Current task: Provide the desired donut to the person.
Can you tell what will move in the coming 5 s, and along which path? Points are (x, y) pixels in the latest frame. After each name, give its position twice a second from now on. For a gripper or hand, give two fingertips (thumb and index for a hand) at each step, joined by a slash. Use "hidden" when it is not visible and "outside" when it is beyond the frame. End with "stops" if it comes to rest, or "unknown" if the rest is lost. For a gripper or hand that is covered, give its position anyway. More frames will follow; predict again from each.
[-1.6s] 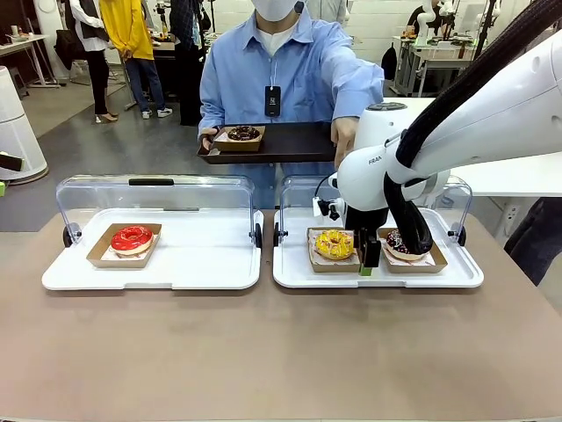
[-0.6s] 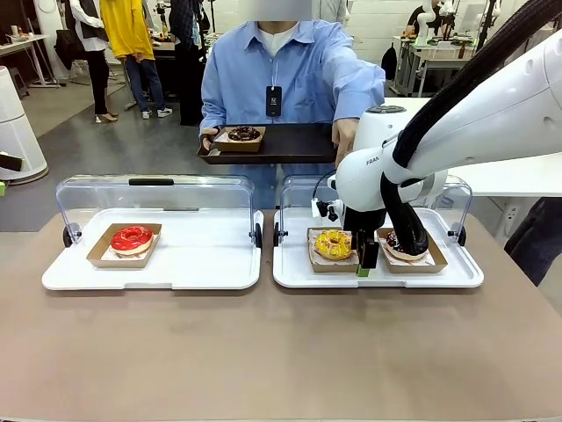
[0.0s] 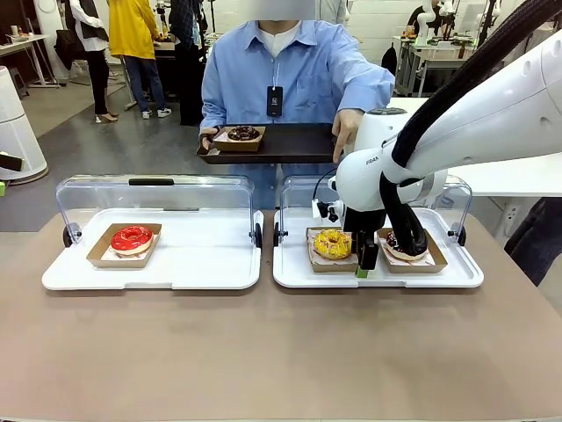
yellow donut in paper box: (333, 248) (329, 247) (326, 246) (322, 244) (338, 234) (335, 172) (334, 167) (334, 168) (334, 168) (334, 168) (327, 155)
black serving tray: (273, 143) (272, 144) (271, 144) (270, 144) (270, 142) (267, 141) (263, 137) (266, 154) (266, 159) stops
chocolate donut in paper box: (241, 138) (240, 138) (239, 137) (238, 137) (239, 136) (237, 134) (231, 130) (227, 145) (227, 151) stops
hand on the left: (217, 131)/(209, 149) (216, 130)/(208, 148) (216, 130)/(207, 147) (215, 129)/(205, 147) (215, 128)/(206, 145) (212, 127)/(203, 143) (205, 122)/(195, 140) (198, 134)/(186, 156) (196, 142)/(184, 163) stops
hand on the right: (335, 134)/(335, 162) outside outside outside outside (329, 130)/(336, 147) (330, 124)/(338, 142) (339, 136)/(350, 154) (340, 140)/(351, 158) (341, 142)/(352, 160) (342, 142)/(352, 162)
robot's right gripper: (356, 265)/(358, 271) (357, 268)/(357, 269) (356, 267)/(356, 268) (346, 260)/(346, 260) (370, 245)/(370, 246) (370, 184)/(371, 185) (370, 177)/(370, 177) stops

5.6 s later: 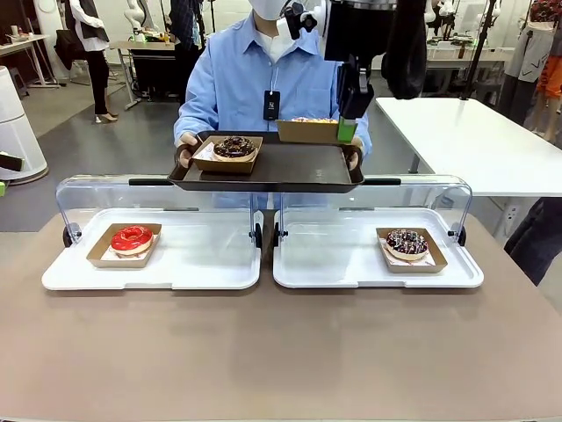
yellow donut in paper box: (313, 130) (315, 134) (321, 151) (322, 161) (319, 161) (317, 161) (317, 158) (318, 149) (326, 143) (345, 140) (366, 131)
black serving tray: (267, 161) (267, 160) (267, 159) (267, 159) (265, 159) (264, 161) (264, 159) (267, 150) (277, 144) (299, 143) (323, 139)
chocolate donut in paper box: (229, 153) (229, 152) (229, 152) (229, 152) (227, 152) (225, 154) (226, 152) (230, 144) (243, 139) (268, 139) (298, 136)
hand on the left: (196, 142)/(185, 164) (195, 141)/(186, 163) (196, 141)/(186, 163) (195, 141)/(186, 163) (194, 142)/(184, 163) (191, 144)/(182, 165) (193, 143)/(184, 164) (200, 135)/(190, 155) (213, 131)/(204, 150) (235, 134)/(229, 151) (263, 135)/(265, 151)
hand on the right: (344, 142)/(351, 166) (344, 140)/(351, 164) (345, 140)/(352, 164) (344, 140)/(352, 163) (342, 140)/(351, 162) (339, 140)/(350, 161) (337, 137)/(348, 157) (337, 131)/(348, 150) (340, 127)/(350, 143) (346, 125)/(357, 137) (353, 117)/(365, 126)
robot's right gripper: (344, 139)/(344, 139) (343, 138)/(343, 139) (346, 151)/(347, 153) (345, 150)/(350, 155) (344, 143)/(355, 153) (344, 140)/(356, 151) (352, 123)/(363, 138) (400, 161)/(415, 182) (403, 168)/(417, 191) stops

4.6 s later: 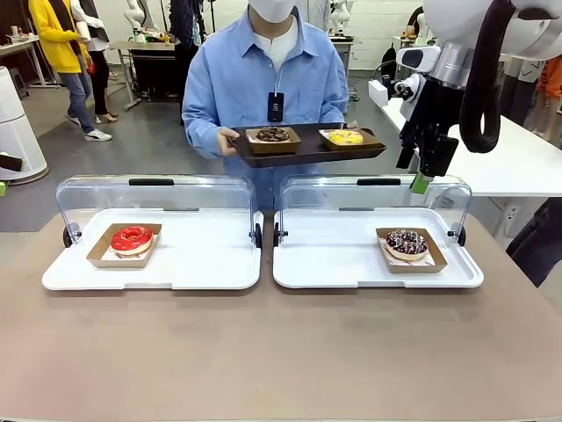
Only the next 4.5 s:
yellow donut in paper box: (349, 139) (371, 129) (390, 118) (402, 111) (423, 114) (450, 124) (465, 136) stops
black serving tray: (304, 142) (328, 138) (360, 128) (386, 121) (416, 125) (448, 136) (465, 149) stops
chocolate donut in paper box: (273, 139) (304, 135) (340, 127) (374, 123) (413, 129) (453, 141) (477, 156) stops
hand on the left: (239, 134)/(234, 151) (270, 135)/(273, 150) (310, 130)/(316, 143) (352, 128)/(363, 140) (404, 137)/(414, 147) (456, 150)/(460, 160) (479, 164)/(481, 182) stops
hand on the right: (348, 125)/(358, 135) (354, 115)/(366, 123) (359, 108)/(371, 114) (368, 101)/(379, 107) (391, 106)/(399, 111) (418, 117)/(425, 121) (436, 129)/(441, 130) stops
robot's right gripper: (402, 168)/(416, 191) (402, 168)/(416, 191) (402, 168)/(416, 191) (400, 168)/(416, 190) (410, 159)/(434, 184) (441, 151)/(463, 174) (461, 156)/(472, 175) (466, 159)/(475, 177) stops

